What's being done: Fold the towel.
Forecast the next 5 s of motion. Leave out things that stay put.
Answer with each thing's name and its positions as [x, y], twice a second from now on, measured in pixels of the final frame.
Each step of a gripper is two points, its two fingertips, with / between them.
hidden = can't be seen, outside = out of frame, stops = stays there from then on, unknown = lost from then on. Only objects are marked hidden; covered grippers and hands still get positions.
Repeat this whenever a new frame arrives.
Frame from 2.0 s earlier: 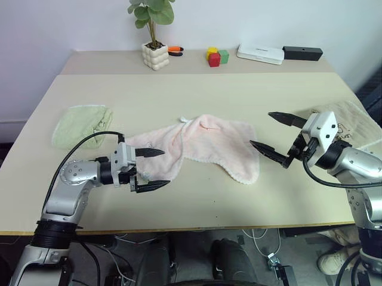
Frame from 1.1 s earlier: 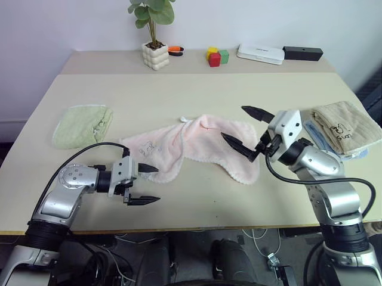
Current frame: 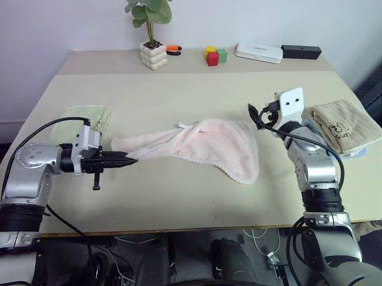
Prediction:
pink towel: [197, 146] [196, 147] [198, 146] [198, 144] [192, 142] [186, 140] [183, 146] [184, 151] [186, 145] stops
left gripper: [136, 157]/[138, 160] [141, 166]/[143, 169] [143, 160]/[145, 162] [139, 142]/[140, 144] [127, 141]/[129, 143] [116, 141]/[118, 143] [101, 147]/[104, 150] [105, 150]/[107, 153] [112, 132]/[114, 134] [116, 133]/[119, 135] [113, 131]/[127, 147]
right gripper: [275, 95]/[248, 104] [260, 119]/[238, 118] [249, 123]/[239, 124] [248, 124]/[245, 127] [252, 128]/[249, 131] [257, 132]/[253, 135] [264, 154]/[260, 158] [270, 147]/[266, 151] [260, 122]/[256, 125] [252, 122]/[249, 125] [255, 118]/[244, 132]

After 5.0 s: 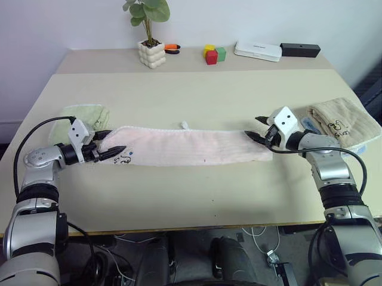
pink towel: [185, 147] [185, 147] [185, 147] [184, 148] [184, 148] [184, 148] [184, 148] [184, 148] [197, 148] [202, 148] [192, 147]
left gripper: [113, 131]/[127, 147] [128, 109]/[133, 115] [144, 114]/[145, 115] [133, 128]/[137, 131] [135, 123]/[148, 136] [139, 118]/[147, 137] [141, 120]/[148, 140] [139, 120]/[148, 142] [138, 121]/[147, 142] [137, 120]/[146, 141] [135, 120]/[144, 140]
right gripper: [255, 118]/[244, 132] [240, 108]/[235, 113] [231, 120]/[228, 122] [255, 133]/[250, 133] [279, 137]/[264, 130] [276, 159]/[266, 147] [266, 167]/[259, 150] [259, 154]/[255, 146] [273, 152]/[271, 148] [260, 144]/[258, 143] [221, 142]/[219, 143]

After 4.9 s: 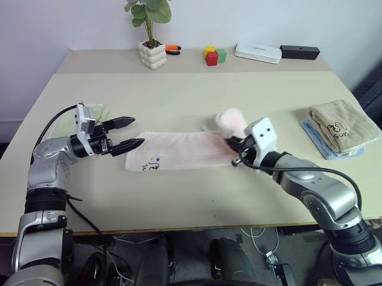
pink towel: [195, 147] [184, 148] [184, 149] [184, 149] [184, 150] [184, 150] [185, 150] [185, 150] [188, 149] [200, 146] [215, 141]
left gripper: [135, 119]/[144, 139] [133, 123]/[143, 144] [133, 123]/[142, 144] [134, 123]/[144, 145] [135, 123]/[146, 144] [133, 124]/[144, 138] [137, 152]/[142, 148] [132, 170]/[136, 157] [137, 165]/[139, 158] [157, 132]/[159, 128] [220, 134]/[222, 133]
right gripper: [227, 139]/[224, 140] [199, 154]/[197, 157] [194, 153]/[184, 171] [201, 144]/[196, 153] [207, 138]/[204, 140] [217, 118]/[201, 131] [228, 120]/[214, 144] [227, 121]/[215, 147] [229, 117]/[215, 143] [253, 122]/[238, 148] [268, 124]/[252, 149]

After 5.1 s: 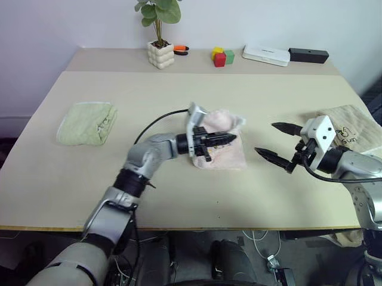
pink towel: [218, 141] [220, 150] [220, 149] [220, 148] [219, 149] [218, 149] [216, 149] [216, 149] [218, 149] [226, 149] [235, 148]
left gripper: [235, 136]/[237, 136] [241, 161]/[244, 162] [226, 138]/[229, 138] [212, 114]/[214, 114] [214, 119]/[216, 120] [212, 132]/[215, 132] [193, 117]/[208, 118] [178, 144]/[185, 140] [190, 153]/[198, 147] [206, 154]/[217, 145] [217, 150]/[221, 147]
right gripper: [271, 124]/[254, 148] [286, 125]/[266, 150] [260, 120]/[248, 134] [235, 114]/[231, 118] [226, 122]/[223, 124] [229, 133]/[227, 135] [236, 130]/[232, 131] [247, 108]/[229, 123] [243, 126]/[229, 152] [264, 129]/[251, 157] [267, 135]/[255, 163]

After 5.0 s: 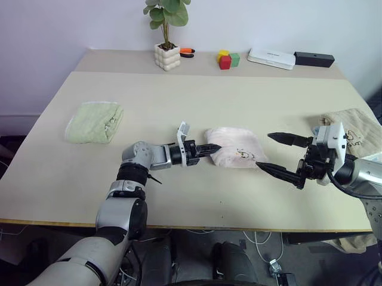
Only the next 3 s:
pink towel: [235, 148] [183, 100] [130, 81] [83, 82] [69, 108] [73, 114] [77, 113]
left gripper: [217, 150]/[221, 147] [175, 101]/[178, 97] [125, 82]/[126, 78] [79, 83]/[80, 79] [66, 122]/[66, 118] [74, 136]/[78, 122] [107, 133]/[117, 131]
right gripper: [267, 135]/[255, 163] [265, 133]/[255, 161] [255, 130]/[247, 157] [249, 127]/[242, 153] [250, 127]/[243, 153] [249, 125]/[242, 150] [252, 125]/[244, 150]

